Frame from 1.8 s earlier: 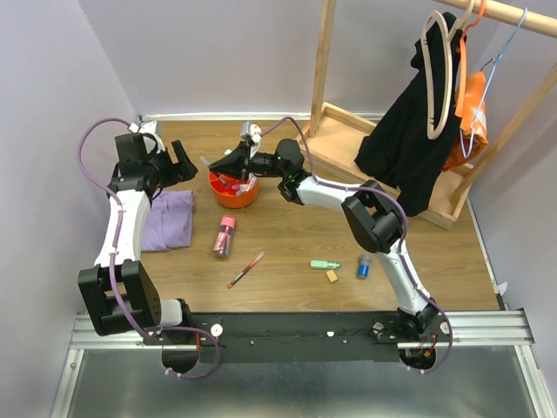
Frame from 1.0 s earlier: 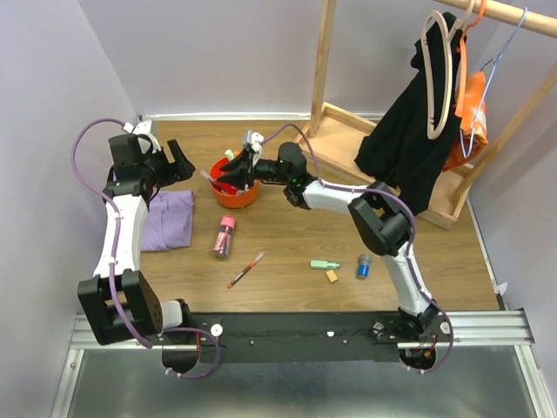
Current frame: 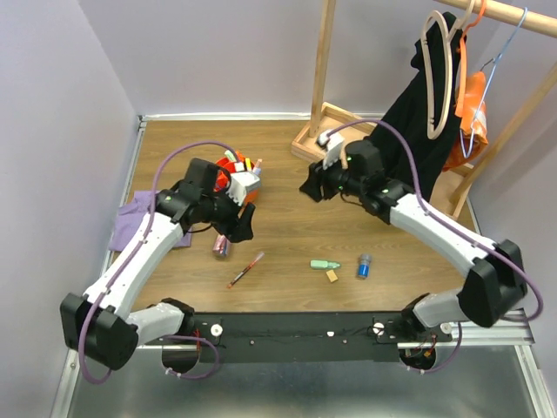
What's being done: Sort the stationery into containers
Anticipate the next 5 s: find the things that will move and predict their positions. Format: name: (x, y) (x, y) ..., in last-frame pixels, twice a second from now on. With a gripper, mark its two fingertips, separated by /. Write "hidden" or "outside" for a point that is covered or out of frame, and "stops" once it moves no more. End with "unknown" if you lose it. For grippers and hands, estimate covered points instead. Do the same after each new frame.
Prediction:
red pen: (245, 270) (245, 270) (245, 270) (246, 247) (246, 188) (230, 157) (227, 166) (226, 182) hidden hidden hidden
robot's left gripper: (240, 224)/(252, 236) (249, 245)/(260, 257) (252, 251)/(261, 262) (260, 257)/(261, 259) (276, 180)/(276, 180) (235, 142)/(235, 142) (227, 147)/(227, 147) (224, 161)/(224, 161) (202, 151)/(225, 155) (226, 182)/(246, 202) (292, 242)/(291, 265)
robot's right gripper: (299, 189)/(309, 182) (338, 154)/(362, 150) (345, 155)/(368, 153) (347, 157)/(370, 155) (347, 154)/(369, 152) (340, 148)/(363, 145) (336, 140)/(358, 136) (333, 143)/(355, 140) (326, 156)/(346, 150) (340, 221)/(353, 208) (358, 161)/(378, 153)

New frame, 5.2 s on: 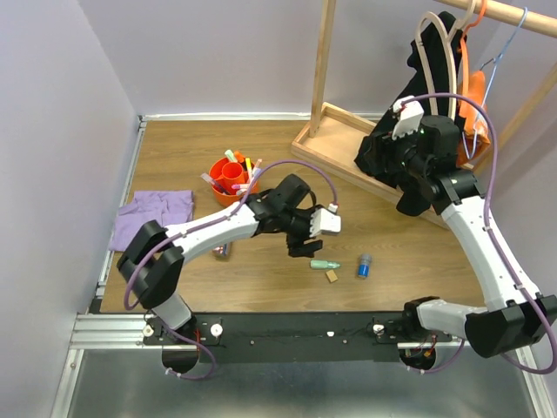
green highlighter: (325, 265) (325, 265) (325, 265) (324, 264) (318, 249) (291, 190) hidden hidden hidden (221, 165) (223, 164)
robot's left gripper: (314, 235)/(313, 256) (337, 244)/(337, 261) (333, 251)/(334, 266) (333, 255)/(334, 268) (335, 259)/(335, 261) (323, 222)/(323, 222) (262, 133)/(262, 133) (227, 126)/(227, 126) (220, 140)/(220, 140) (224, 150)/(224, 150) (206, 131)/(223, 136)
robot's right gripper: (367, 154)/(389, 146) (385, 145)/(411, 141) (386, 151)/(412, 147) (385, 153)/(411, 149) (386, 153)/(412, 149) (383, 151)/(409, 147) (373, 139)/(396, 133) (368, 133)/(391, 127) (365, 136)/(387, 130) (364, 137)/(386, 130) (357, 148)/(378, 140)

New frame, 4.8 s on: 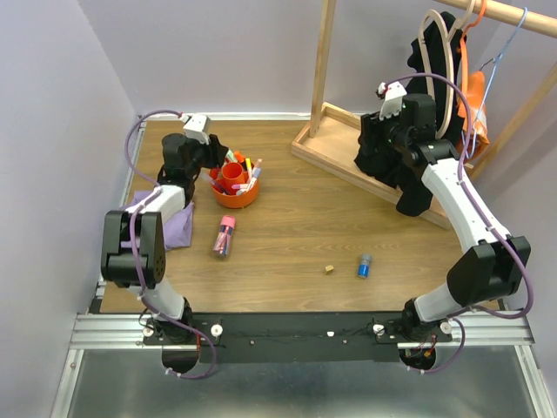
robot's left gripper: (214, 145)/(227, 147) (253, 163)/(265, 179) (293, 241)/(299, 260) (315, 252)/(323, 271) (327, 251)/(334, 268) (325, 259)/(331, 271) (322, 250)/(322, 250) (236, 141)/(236, 141) (214, 156)/(214, 156) (213, 164)/(218, 166) (202, 152)/(217, 158)
robot's right gripper: (360, 139)/(381, 132) (358, 161)/(378, 151) (368, 153)/(391, 145) (381, 159)/(406, 153) (384, 166)/(409, 160) (385, 167)/(411, 161) (384, 167)/(410, 162) (376, 164)/(400, 158) (381, 161)/(405, 156) (376, 163)/(400, 158) (359, 179)/(376, 166)

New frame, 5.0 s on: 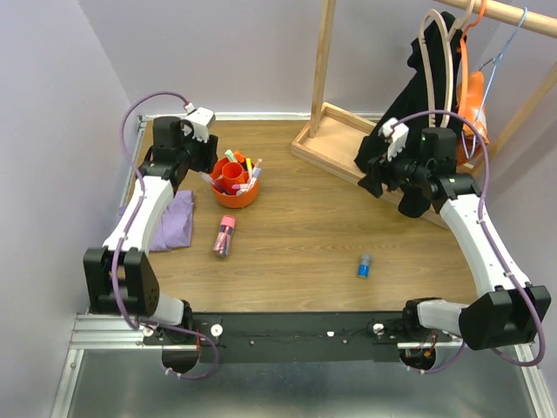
blue and grey glue stick: (364, 266) (364, 266) hidden hidden hidden hidden hidden hidden hidden hidden (233, 156)
robot's left gripper: (200, 152)/(217, 158) (191, 179)/(213, 186) (174, 183)/(197, 187) (166, 185)/(189, 187) (160, 190)/(188, 188) (161, 188)/(189, 187) (162, 187)/(190, 185) (163, 188)/(191, 186) (163, 189)/(191, 186) (163, 187)/(190, 185) (151, 186)/(177, 178)
robot's right gripper: (359, 182)/(375, 168) (383, 250)/(374, 228) (370, 274)/(352, 259) (368, 278)/(354, 269) (369, 282)/(359, 276) (371, 275)/(358, 266) (366, 265)/(353, 256) (356, 249)/(344, 241) (354, 247)/(345, 242) (304, 209)/(299, 203) (236, 160)/(236, 155)

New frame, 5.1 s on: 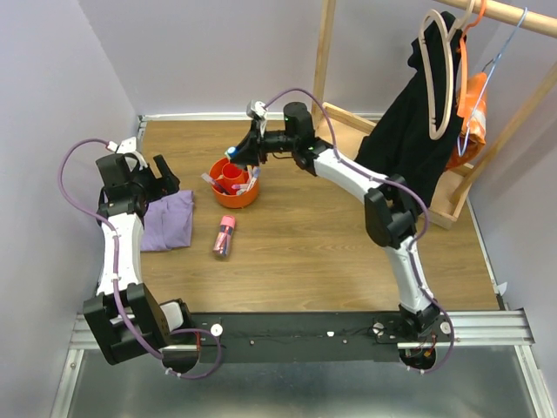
blue and grey glue stick: (233, 156) (211, 148) (212, 158) (214, 162) (217, 170) (217, 171) hidden hidden (215, 171) stops
pink-capped tube of pens: (225, 236) (225, 236) (225, 236) (225, 236) (225, 236) (225, 236) (225, 236) (225, 236) (226, 236) (231, 237) (241, 232)
robot's left gripper: (151, 188)/(177, 179) (154, 196)/(180, 187) (153, 199)/(179, 191) (155, 207)/(181, 197) (162, 211)/(187, 202) (186, 213)/(212, 210) (203, 222)/(228, 224) (218, 225)/(238, 231) (222, 229)/(234, 233) (228, 230)/(242, 235) (238, 236)/(246, 240)
robot's right gripper: (230, 160)/(230, 155) (206, 152)/(207, 147) (207, 162)/(209, 157) (210, 167)/(213, 161) (215, 171)/(218, 164) (229, 143)/(237, 133) (268, 177)/(280, 170) (301, 161)/(314, 156) (309, 159)/(323, 155) stops

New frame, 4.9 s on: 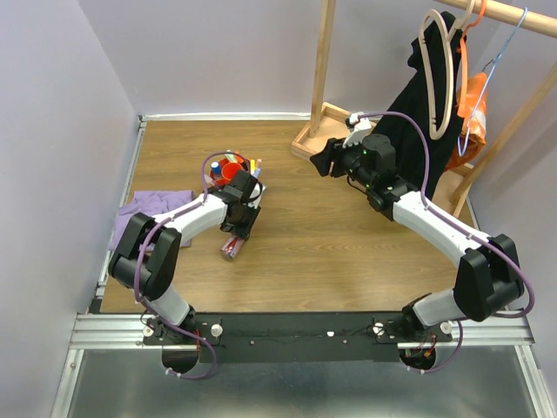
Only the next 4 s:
pink-capped tube of pens: (237, 240) (259, 200) (247, 152) (228, 140) (227, 149) (228, 160) (229, 170) (231, 178) (231, 178)
robot's left gripper: (237, 233)/(245, 237) (257, 206)/(267, 211) (247, 132)/(259, 138) (219, 131)/(231, 133) (221, 143)/(233, 144) (223, 155)/(234, 155) (202, 147)/(231, 149) (175, 138)/(209, 140) (168, 162)/(201, 167)
robot's right gripper: (312, 156)/(326, 153) (311, 152)/(324, 146) (310, 150)/(323, 143) (308, 148)/(321, 140) (306, 149)/(319, 141) (307, 154)/(320, 146) (309, 157)/(325, 146) (315, 164)/(340, 154) (327, 159)/(355, 154)

